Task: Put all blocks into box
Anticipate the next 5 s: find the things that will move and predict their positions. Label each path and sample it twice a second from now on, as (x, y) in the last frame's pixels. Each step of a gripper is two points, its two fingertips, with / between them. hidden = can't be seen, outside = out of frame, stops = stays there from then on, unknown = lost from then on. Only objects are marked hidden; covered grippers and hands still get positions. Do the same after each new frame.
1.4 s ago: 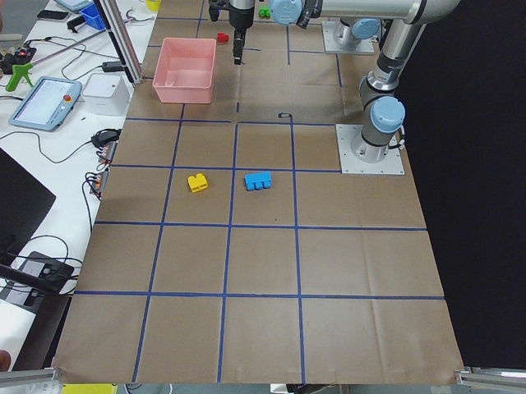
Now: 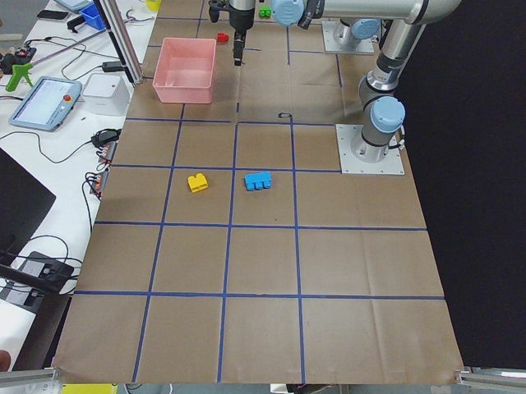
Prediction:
green block: (265, 12) (265, 12) (265, 12) (265, 12) (265, 12) (265, 12) (265, 12) (265, 12) (263, 9) (262, 5) (261, 2)
robot's left gripper: (238, 66)/(240, 50) (237, 98)/(234, 79) (254, 149)/(251, 127) (262, 166)/(260, 144) (260, 178)/(256, 157) (256, 180)/(251, 160) (251, 180)/(247, 161) (247, 187)/(244, 168) (251, 190)/(249, 171) (255, 189)/(253, 171) (258, 188)/(256, 175)
robot's right gripper: (262, 3)/outside outside outside outside outside (266, 8)/outside (265, 13)/(264, 4) (266, 15)/(266, 6) (267, 16)/(266, 7) (266, 14)/(266, 8) outside

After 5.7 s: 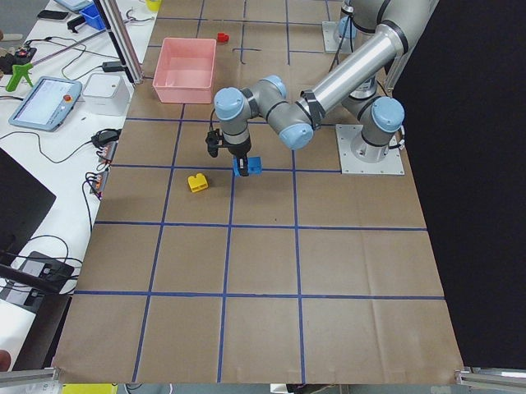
blue block: (247, 166) (232, 128) (222, 101) (211, 87) (200, 75) (189, 62) (184, 68) (180, 79) (178, 85) (178, 85) hidden
green block: hidden (215, 15) hidden hidden hidden (201, 79) stops
robot's left gripper: (245, 174)/(244, 161) (227, 138)/(229, 124) (215, 108)/(220, 95) (201, 91)/(207, 80) (187, 83)/(192, 72) (182, 69)/(186, 60) (185, 68)/(188, 59) (183, 68)/(187, 57) (174, 59)/(178, 44) (168, 92)/(173, 74) (176, 145)/(177, 124)
robot's right gripper: outside (217, 21)/(219, 14) (200, 46)/(202, 42) (194, 51)/(197, 46) (196, 36)/(196, 29) (209, 10)/(208, 0) (213, 21)/(212, 12) (212, 34)/(212, 24) (221, 41)/(221, 31) (224, 41)/(223, 35) (221, 34)/(221, 30)

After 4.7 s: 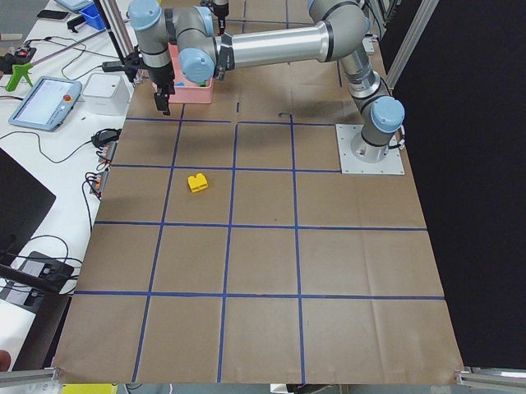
yellow block: (197, 182) (197, 182) (197, 182) (197, 182) (197, 182) (197, 182) (197, 182) (198, 182) (194, 159) (188, 127) (183, 95)
red block: hidden hidden (201, 10) (188, 36) (175, 64) (173, 68) (173, 68) (173, 68) hidden hidden hidden
robot's left gripper: (168, 112)/(173, 93) (182, 155)/(179, 134) (187, 175)/(178, 155) (194, 185)/(183, 167) (198, 192)/(187, 175) (201, 191)/(191, 174) (202, 190)/(193, 176) (202, 188)/(195, 177) (199, 181)/(192, 170) (189, 149)/(184, 137) (183, 102)/(183, 90)
robot's right gripper: (224, 40)/(223, 36) (218, 27)/(218, 23) (203, 12)/(202, 9) (182, 27)/(180, 25) (181, 34)/(177, 29) (189, 28)/(184, 23) outside outside outside outside outside

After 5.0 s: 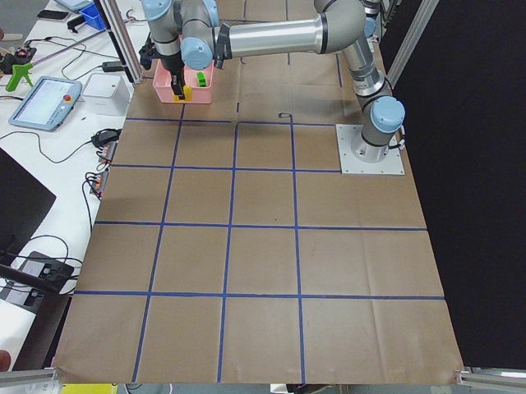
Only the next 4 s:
yellow block: (182, 94) (182, 86) (182, 78) (182, 72) hidden hidden hidden hidden hidden
robot's left gripper: (183, 100)/(184, 88) (187, 71)/(190, 61) (184, 73)/(188, 64) (181, 73)/(184, 60) (181, 59)/(185, 44) (194, 62)/(199, 46) (223, 60)/(228, 43) (239, 58)/(244, 42) (238, 61)/(242, 44)

